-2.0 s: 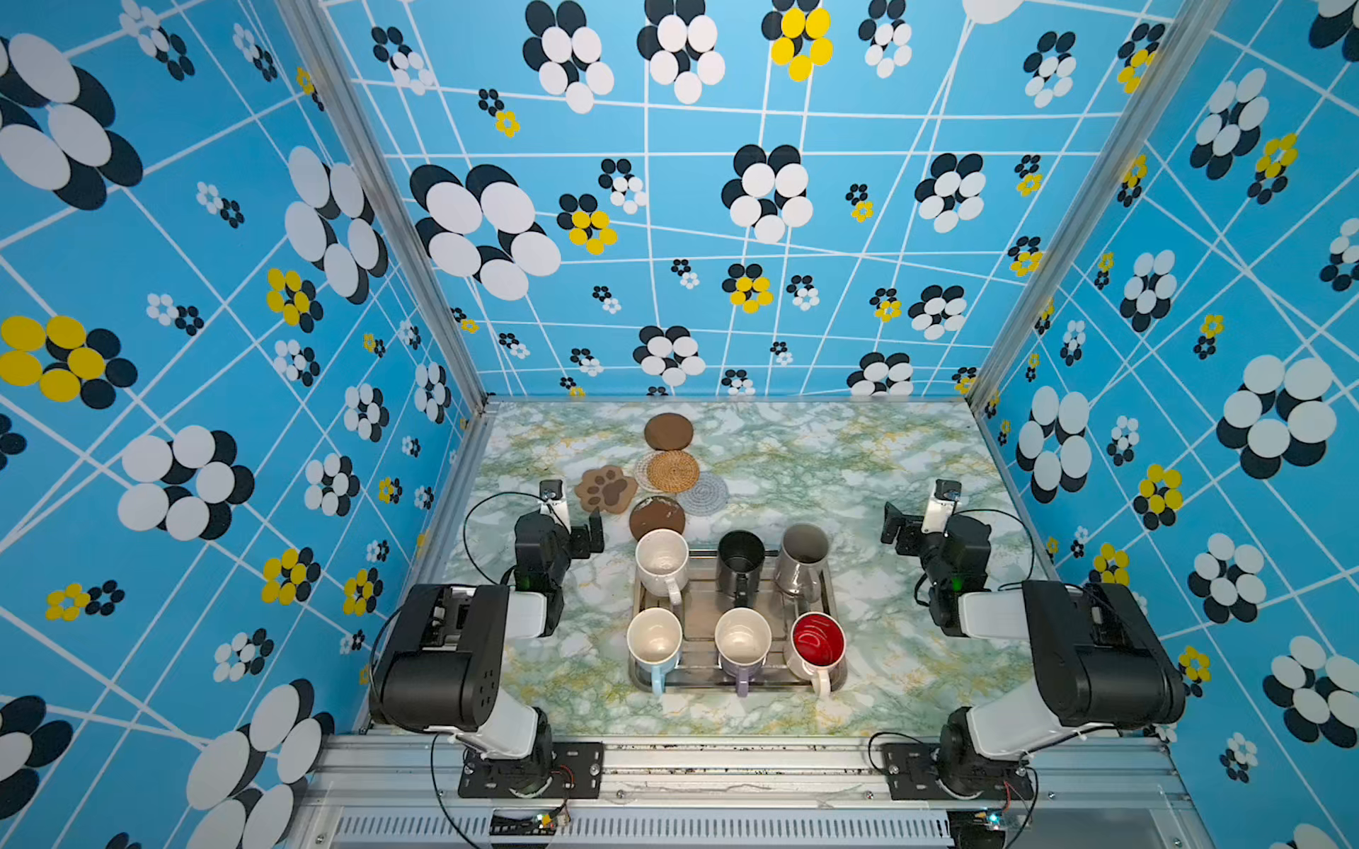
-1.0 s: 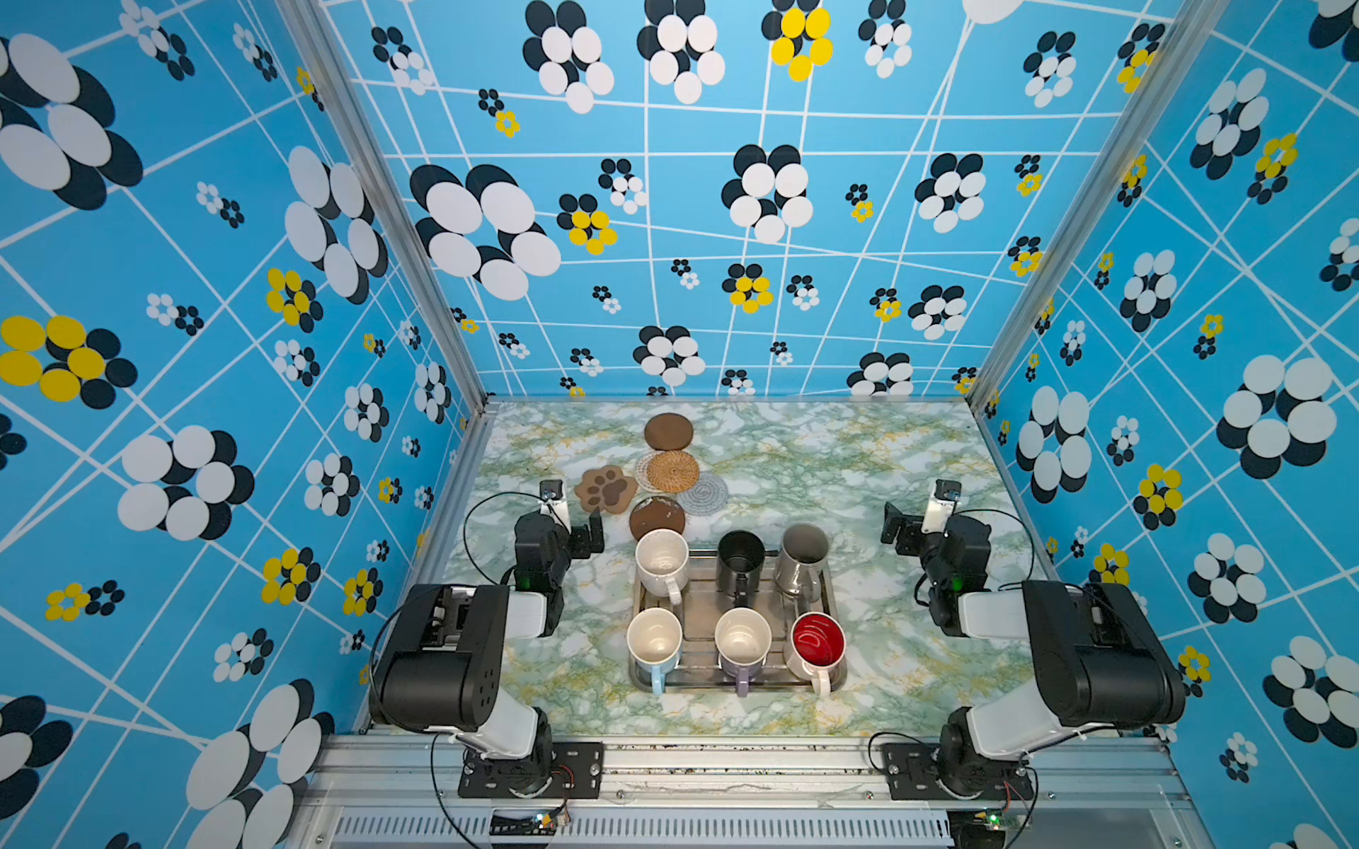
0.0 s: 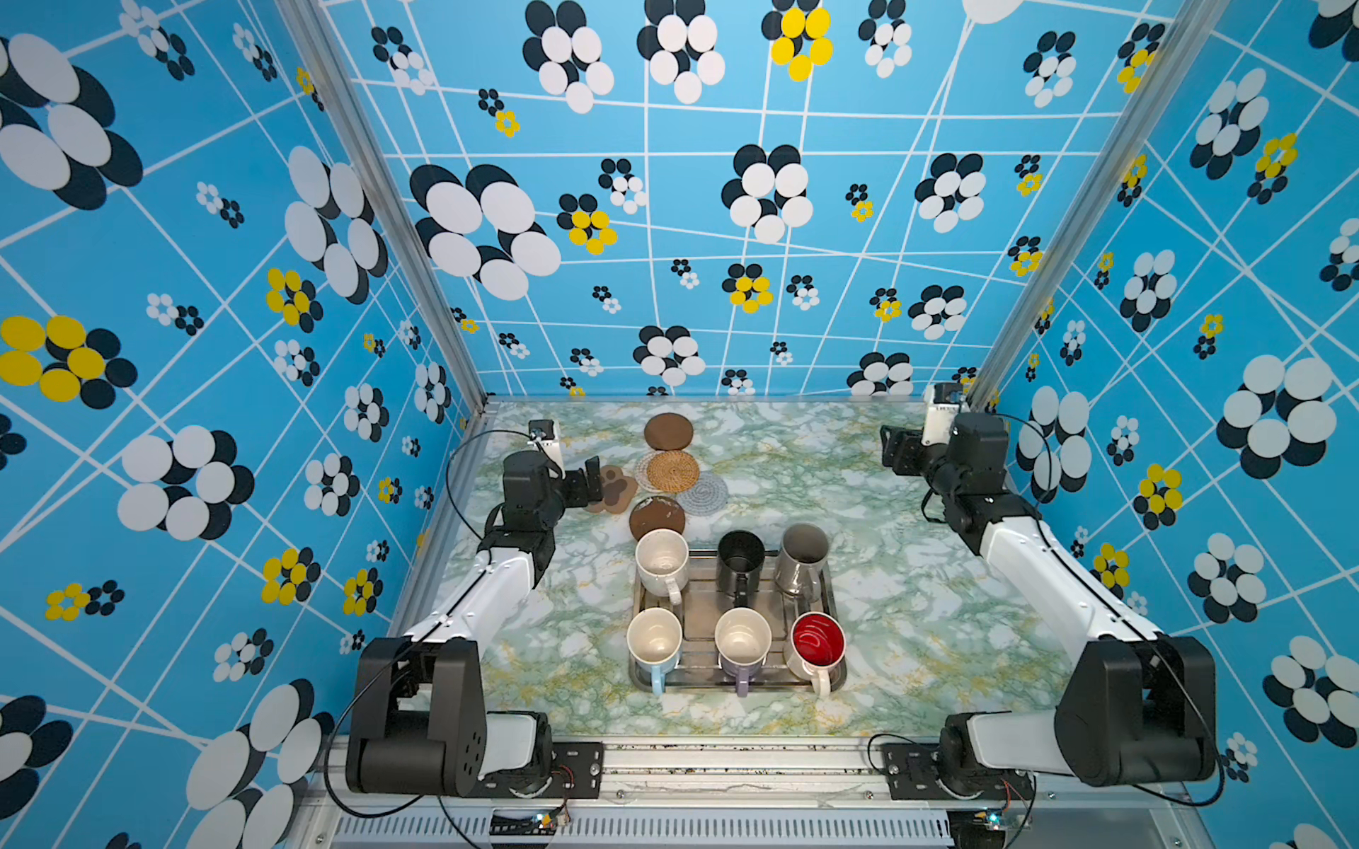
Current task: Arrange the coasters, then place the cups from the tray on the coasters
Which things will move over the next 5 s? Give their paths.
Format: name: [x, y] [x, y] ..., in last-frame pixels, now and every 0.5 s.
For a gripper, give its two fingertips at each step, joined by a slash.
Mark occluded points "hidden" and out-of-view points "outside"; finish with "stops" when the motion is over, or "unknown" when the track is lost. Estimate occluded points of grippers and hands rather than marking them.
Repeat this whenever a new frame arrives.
grey round coaster: [703, 492] [703, 492] [703, 492] [703, 492] [703, 492] [711, 490] [724, 486] [737, 482] [771, 484] [804, 484] [832, 481]
robot's left gripper: [549, 462]/[599, 460] [631, 428]/[676, 427] [669, 458]/[709, 455] [659, 459]/[697, 454] [650, 465]/[687, 459] [645, 467]/[681, 461] stops
robot's right gripper: [880, 428]/[917, 430] [768, 425]/[792, 422] [731, 448]/[738, 447] [712, 477]/[717, 476] [705, 486]/[710, 486] [703, 490]/[708, 490] [715, 483]/[719, 484] [744, 477]/[744, 477] [771, 479]/[772, 479] [812, 481]/[812, 482] [840, 478]/[840, 478]

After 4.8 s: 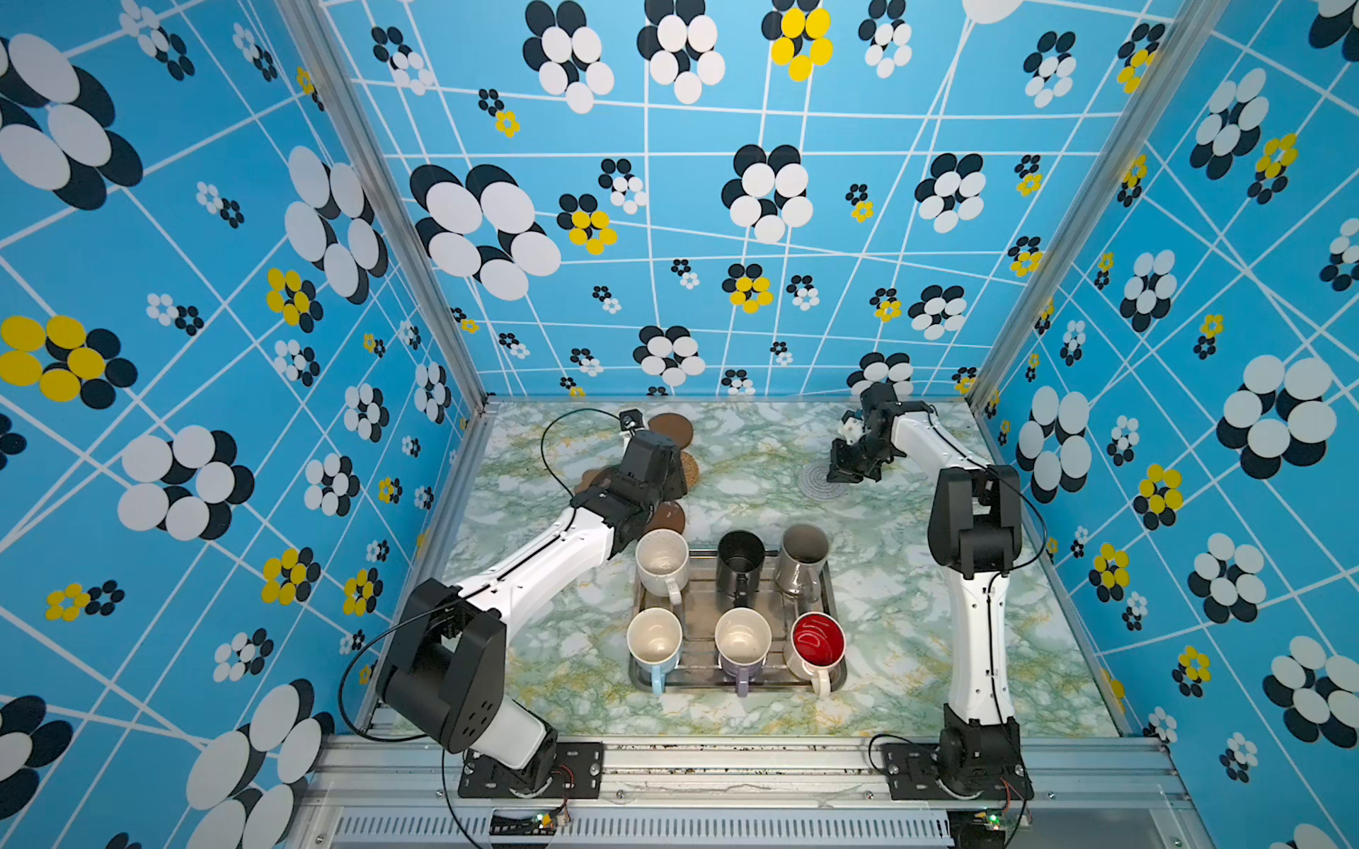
grey round coaster: [826, 482] [841, 480] [851, 481] [857, 482] stops
robot's left gripper: [639, 471]/[675, 463] [639, 471]/[675, 464] [639, 471]/[675, 464] [638, 472]/[674, 465] [637, 474]/[673, 467] [630, 480]/[665, 471] [628, 493]/[659, 481] [649, 496]/[674, 483] stops
robot's right gripper: [829, 480]/[830, 480] [849, 477]/[850, 477] [856, 479]/[857, 480] [864, 481]/[865, 481] [865, 471]/[867, 472] [764, 449]/[776, 451] [715, 467]/[730, 470] [703, 463]/[718, 469] [691, 466]/[705, 473] stops

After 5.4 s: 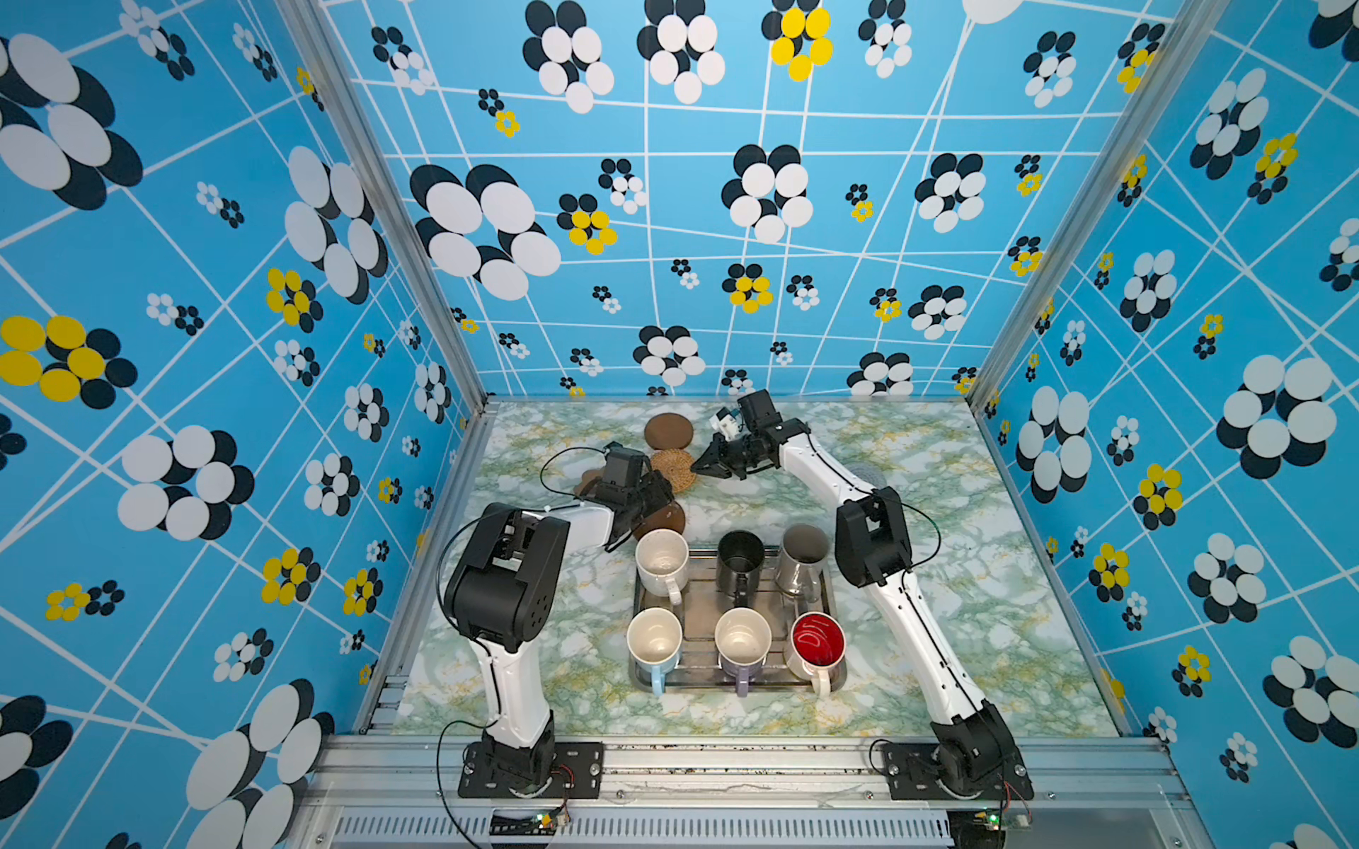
tan woven coaster: [671, 471] [679, 473] [709, 472] [753, 473] [788, 476] [802, 478] stops
robot's right gripper: [692, 469]/[693, 470] [704, 470]/[705, 471] [732, 466]/[732, 467] [771, 476]/[772, 477] [806, 478]/[808, 479] [834, 476]/[835, 476] [834, 478]/[839, 481] [833, 479]/[842, 484] [849, 473]/[850, 473] stops

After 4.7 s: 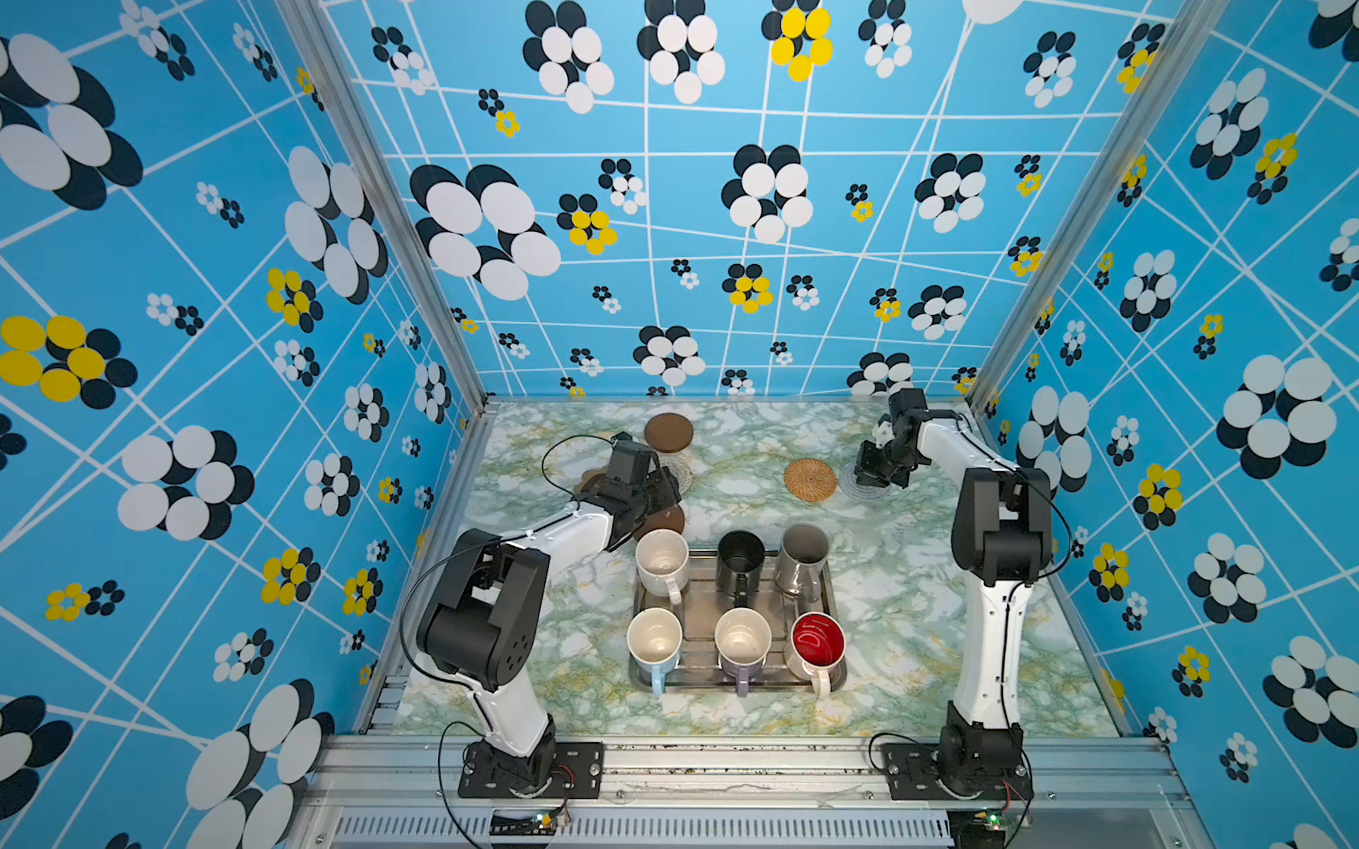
whitish woven coaster: [667, 471] [667, 471] [667, 471] [667, 471] [668, 472] [670, 473] [687, 474] [713, 475] [732, 477] [746, 479] [755, 480]
robot's left gripper: [651, 494]/[677, 482] [651, 493]/[677, 482] [649, 485]/[677, 474] [658, 440]/[686, 435] [675, 458]/[675, 458] [675, 476]/[675, 476] [679, 477]/[679, 477] [715, 478]/[715, 478] [743, 481]/[743, 481] [758, 481]/[758, 481] [763, 482]/[763, 482]
robot's right gripper: [858, 481]/[859, 482] [855, 481]/[855, 482] [860, 463]/[861, 463] [842, 429]/[844, 431] stops

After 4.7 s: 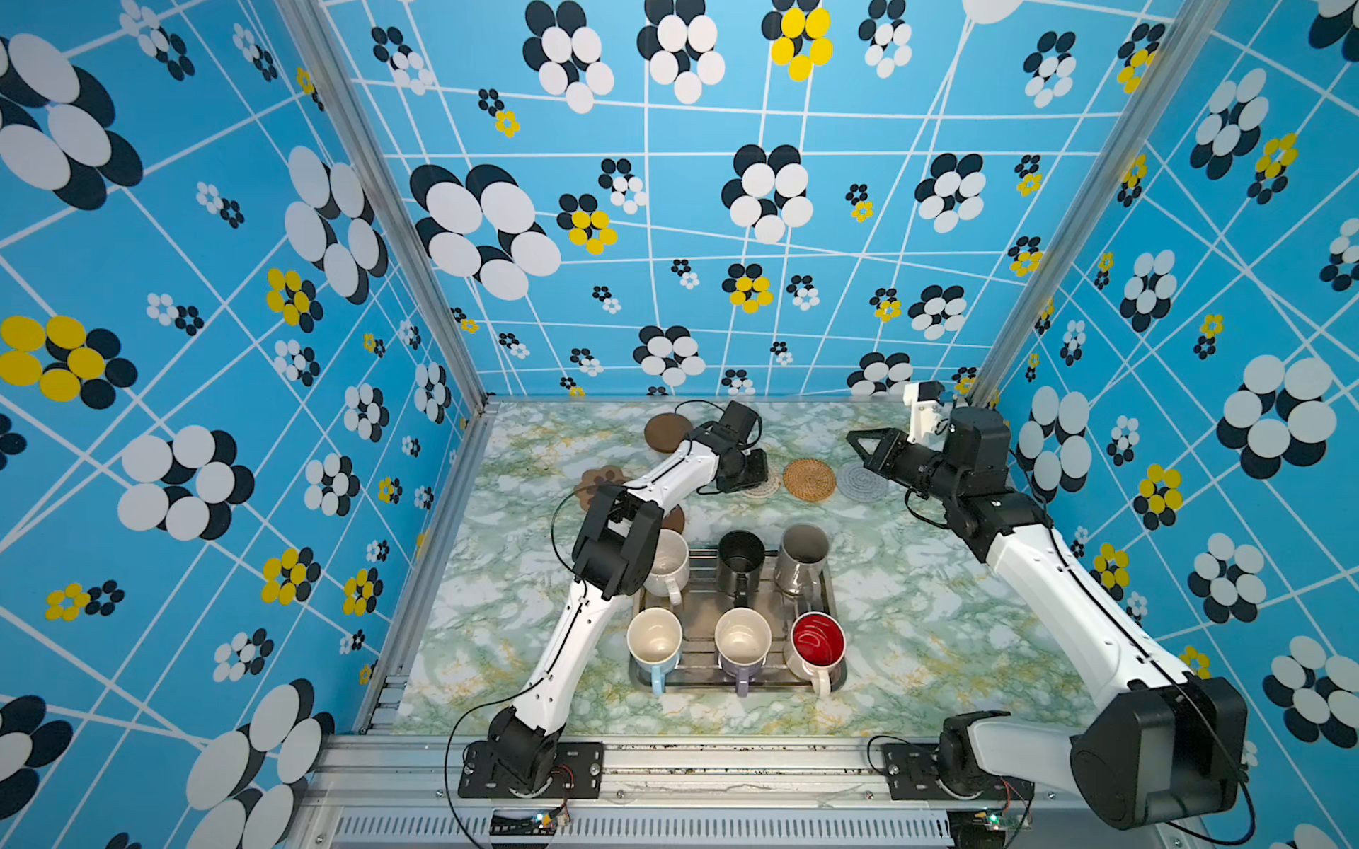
robot's left gripper: [761, 482]/[762, 482] [765, 483]/[765, 483] [768, 484]/[768, 484] [768, 483]/[769, 483] [766, 483]/[766, 483] [763, 481]/[765, 481] [749, 447]/[753, 447] [656, 457]/[680, 453] [601, 496]/[634, 486] [616, 507]/[645, 494] [629, 519]/[658, 505]
robot's right gripper: [848, 435]/[848, 436] [848, 435]/[848, 436] [848, 435]/[848, 436] [846, 435]/[846, 435] [844, 435]/[845, 435] [844, 435]/[845, 435] [846, 436]/[847, 436] [778, 435]/[785, 437] [695, 419]/[714, 424] [685, 450]/[710, 454] [684, 464]/[708, 469]

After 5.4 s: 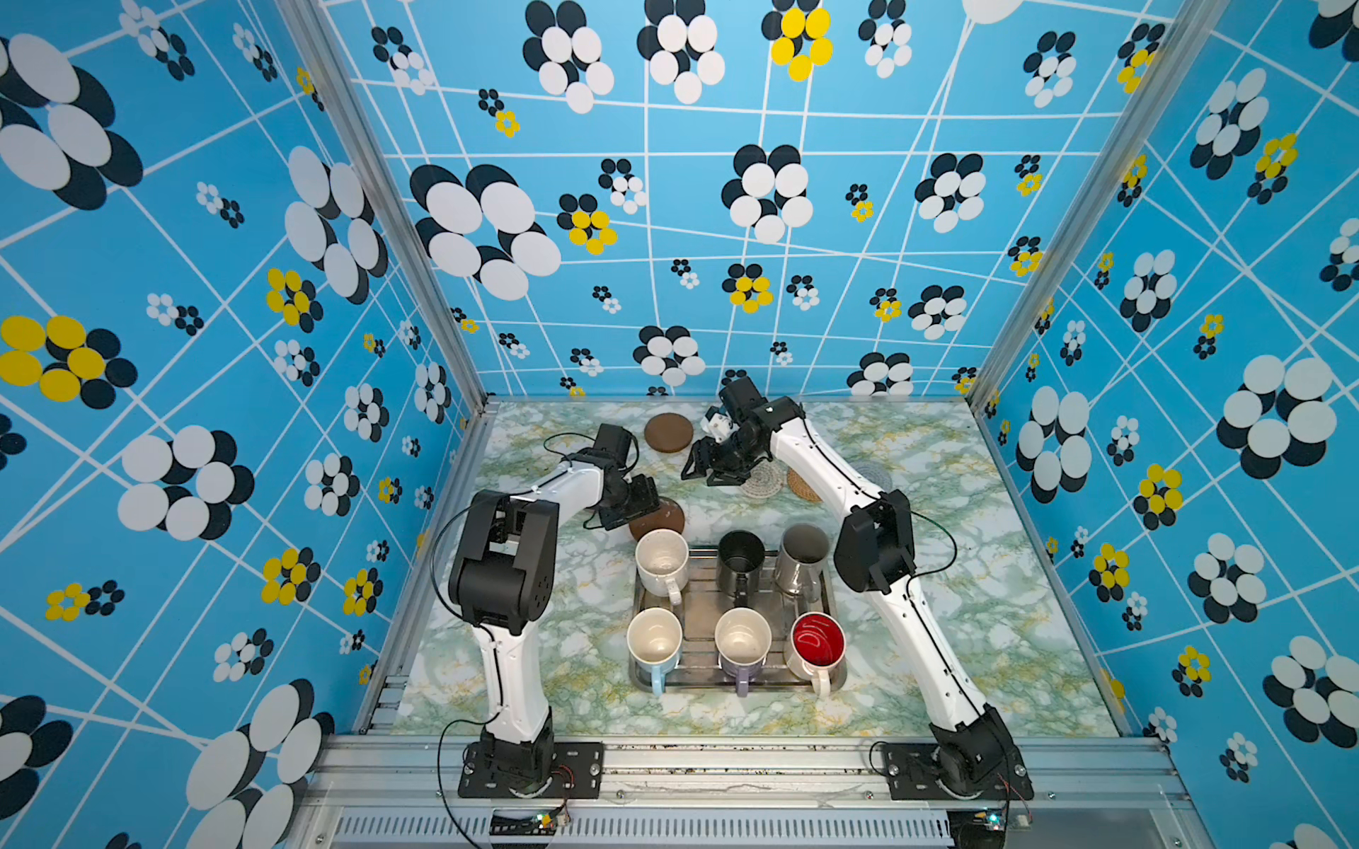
dark brown round coaster: [658, 518] [660, 520] [665, 520] [667, 520] [671, 516] [678, 503] [685, 492] [692, 482] [695, 483] [698, 484] [707, 484]
robot's left gripper: [631, 520]/[661, 506] [632, 524]/[662, 511] [637, 524]/[664, 513] [640, 524]/[665, 513] [645, 517]/[668, 506] [655, 493]/[676, 482] [668, 474]/[687, 462] [673, 469]/[691, 457] [669, 472]/[689, 460] [668, 479]/[687, 468] [682, 484]/[702, 473]
robot's right gripper: [683, 477]/[707, 483] [675, 489]/[700, 495] [677, 500]/[695, 505] [681, 508]/[695, 513] [687, 509]/[697, 512] [696, 504]/[705, 507] [706, 490]/[714, 493] [705, 483]/[719, 489] [705, 455]/[721, 462] [711, 455]/[727, 460] [716, 461]/[731, 466]

